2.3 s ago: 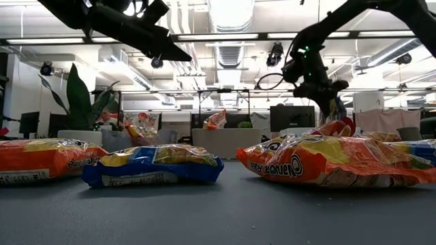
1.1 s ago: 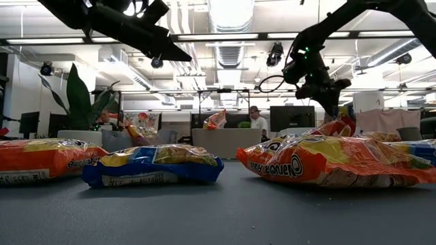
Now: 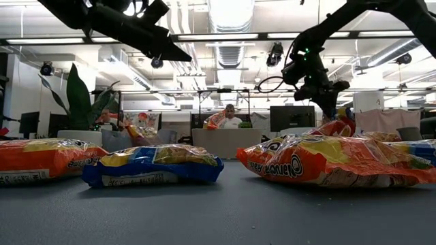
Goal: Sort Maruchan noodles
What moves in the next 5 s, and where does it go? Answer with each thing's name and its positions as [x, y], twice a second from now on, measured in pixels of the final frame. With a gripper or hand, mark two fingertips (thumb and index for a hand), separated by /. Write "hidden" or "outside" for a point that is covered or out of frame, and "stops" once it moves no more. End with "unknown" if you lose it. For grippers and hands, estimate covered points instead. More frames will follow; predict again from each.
dark red roast beef ramen packet: [328, 141] [328, 141] [328, 141] [328, 141] [328, 141] [328, 141] [328, 141] [320, 140] [308, 138] [307, 140] [281, 144]
robot's left gripper: [190, 60]/[190, 60] [190, 60]/[190, 60] [190, 60]/[190, 60] [190, 60]/[190, 60] [189, 63]/[189, 63] [188, 67]/[188, 67] [188, 66]/[188, 66] [188, 67]/[188, 67] [188, 67]/[188, 67] [189, 78]/[189, 78] [192, 83]/[192, 83]
robot's right gripper: [332, 116]/[333, 116] [333, 115]/[339, 112] [329, 114]/[335, 111] [323, 102]/[329, 100] [304, 74]/[309, 73] [290, 77]/[292, 80] [293, 116]/[293, 117] [300, 139]/[301, 140] [248, 118]/[248, 119] [313, 116]/[313, 117] [278, 139]/[278, 139]

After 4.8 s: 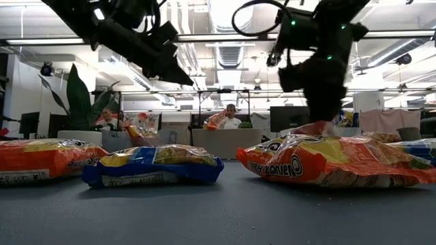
dark red roast beef ramen packet: [306, 143] [243, 145] [243, 145] [243, 145] [243, 145] [243, 146] [239, 146] [235, 144] [234, 140] stops
robot's left gripper: [192, 84]/[192, 84] [192, 82]/[192, 82] [194, 81]/[194, 81] [195, 82]/[195, 82] [195, 82]/[195, 82] [195, 82]/[195, 82] [195, 82]/[195, 82] [196, 80]/[196, 80] [204, 70]/[203, 64] [218, 114]/[215, 111] [223, 134]/[220, 133]
robot's right gripper: [313, 138]/[314, 139] [237, 119]/[238, 119] [264, 101]/[265, 102] [266, 96]/[275, 106] [251, 123]/[267, 135] [242, 141]/[260, 155] [237, 139]/[252, 151] [239, 135]/[247, 143] [234, 120]/[239, 128] stops

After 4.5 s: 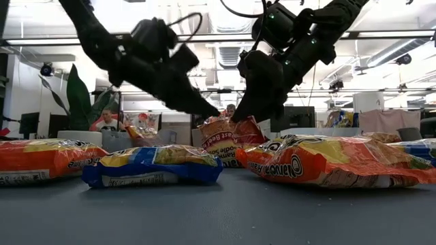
dark red roast beef ramen packet: [234, 141] [234, 140] [235, 140] [235, 140] [234, 140] [234, 140] [234, 140] [234, 140] [234, 142] [235, 137] [229, 108]
hand on the left: outside outside outside [38, 97]/[46, 101] [77, 98]/[84, 101] outside outside [247, 82]/[253, 86] [268, 83]/[273, 86] [279, 86]/[285, 89] [283, 87]/[289, 90]
hand on the right: outside outside outside [50, 100]/[44, 103] [90, 98]/[85, 101] [153, 94]/[149, 96] [215, 90]/[211, 93] [260, 84]/[255, 87] [281, 81]/[275, 84] [291, 79]/[285, 82] [294, 77]/[288, 81]
robot's left gripper: [218, 114]/[215, 111] [223, 134]/[220, 133] [222, 134]/[221, 133] [222, 122]/[221, 121] [208, 65]/[208, 62] [199, 64]/[199, 61] [219, 101]/[223, 96] [237, 126]/[239, 119] [239, 144]/[240, 138] [240, 141]/[241, 137] [240, 107]/[240, 103]
robot's right gripper: [235, 121]/[238, 127] [235, 121]/[239, 127] [234, 119]/[239, 128] [235, 84]/[241, 97] [247, 41]/[248, 53] [253, 50]/[254, 61] [260, 37]/[260, 47] [261, 41]/[260, 50] [261, 41]/[261, 51] stops

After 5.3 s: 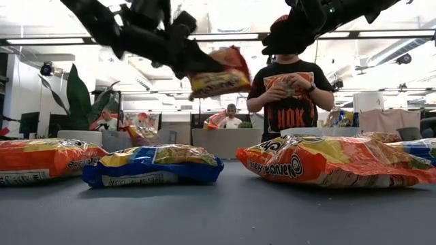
dark red roast beef ramen packet: [219, 73] [174, 80] [168, 99] [163, 117] [155, 129] [159, 132] [162, 134] [163, 135] stops
hand on the left: [281, 86]/[287, 89] [277, 87]/[283, 90] [276, 87]/[282, 90] [275, 87]/[281, 90] [274, 87]/[280, 90] [259, 85]/[265, 89] [252, 85]/[258, 89] [256, 87]/[262, 91] [260, 90]/[265, 94] [282, 90]/[287, 93] [299, 96]/[303, 99]
hand on the right: [292, 77]/[286, 80] [287, 77]/[281, 80] [286, 77]/[280, 79] [285, 76]/[279, 79] [283, 76]/[277, 79] [267, 77]/[260, 79] [259, 78]/[252, 80] [265, 80]/[258, 83] [271, 82]/[264, 85] outside [300, 95]/[296, 98]
robot's left gripper: [221, 73]/[222, 69] [173, 79]/[180, 80] [157, 115]/[166, 116] [156, 121]/[165, 122] [150, 120]/[160, 121] [156, 126]/[166, 126] [156, 115]/[169, 116] [175, 109]/[181, 110] [173, 118]/[174, 118] [191, 87]/[191, 87] [184, 90]/[183, 89]
robot's right gripper: [262, 44]/[262, 53] [262, 44]/[262, 53] [262, 44]/[262, 53] [262, 47]/[262, 56] [262, 50]/[263, 58] [262, 50]/[263, 59] [262, 51]/[263, 59] [262, 53]/[264, 61] [262, 52]/[264, 61] [270, 82]/[281, 99] [303, 73]/[321, 109]

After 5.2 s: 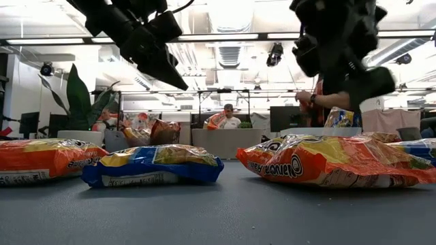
blue ramen packet: [414, 155] [414, 155] hidden hidden hidden hidden hidden [247, 156] [247, 155] [246, 153] [244, 151]
orange chicken ramen packet: [337, 161] [337, 161] [324, 161] [311, 160] stops
hand on the left: [302, 101]/[306, 103] [300, 103]/[296, 101] [269, 108]/[264, 107] [238, 113]/[232, 112] [187, 113]/[181, 115] outside outside outside outside [220, 120]/[225, 122] [242, 116]/[247, 118]
hand on the right: [300, 95]/[296, 98] [292, 97]/[288, 93] [264, 102]/[259, 101] [235, 108]/[230, 109] outside outside outside outside outside outside [264, 118]/[260, 120]
robot's left gripper: [185, 88]/[185, 87] [187, 86]/[186, 85] [187, 85]/[187, 85] [196, 76]/[196, 75] [213, 90]/[213, 88] [238, 112]/[238, 111] [207, 139]/[206, 139] [192, 139]/[191, 139] [193, 146]/[192, 146] [189, 156]/[188, 156] [189, 156]/[188, 156]
robot's right gripper: [332, 65]/[357, 101] outside [429, 148]/outside [312, 122]/[313, 124] [344, 141]/[345, 142] [303, 148]/[304, 150] [294, 141]/[295, 143] [281, 130]/[290, 143] [269, 120]/[286, 145] [252, 124]/[269, 154] [238, 126]/[253, 158]

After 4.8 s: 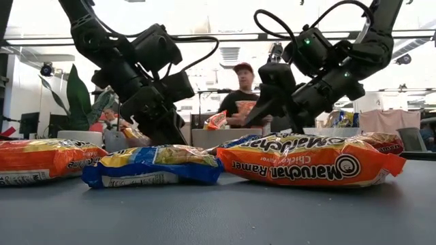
blue ramen packet: [245, 152] [242, 150] [239, 146] [237, 144] [233, 135] [235, 107] [290, 95] [320, 104] [321, 115] [317, 124] [317, 132]
hand on the left: [242, 116]/[247, 118] outside outside outside outside [327, 110]/[332, 112] outside outside outside outside outside
robot's left gripper: [189, 156]/[188, 156] [189, 156]/[189, 156] [192, 154]/[191, 154] [195, 148]/[194, 147] [190, 112]/[190, 112] [186, 54]/[186, 54] [188, 49]/[189, 49] [188, 59]/[189, 59] [184, 54]/[185, 54] stops
robot's right gripper: [244, 127]/[260, 158] [225, 127]/[238, 157] [223, 132]/[233, 153] [226, 137]/[232, 150] [224, 129]/[229, 142] [226, 83]/[230, 95] [281, 81]/[289, 82] [316, 106]/[326, 103] [316, 113]/[325, 110] [312, 113]/[321, 109] [312, 127]/[321, 122]

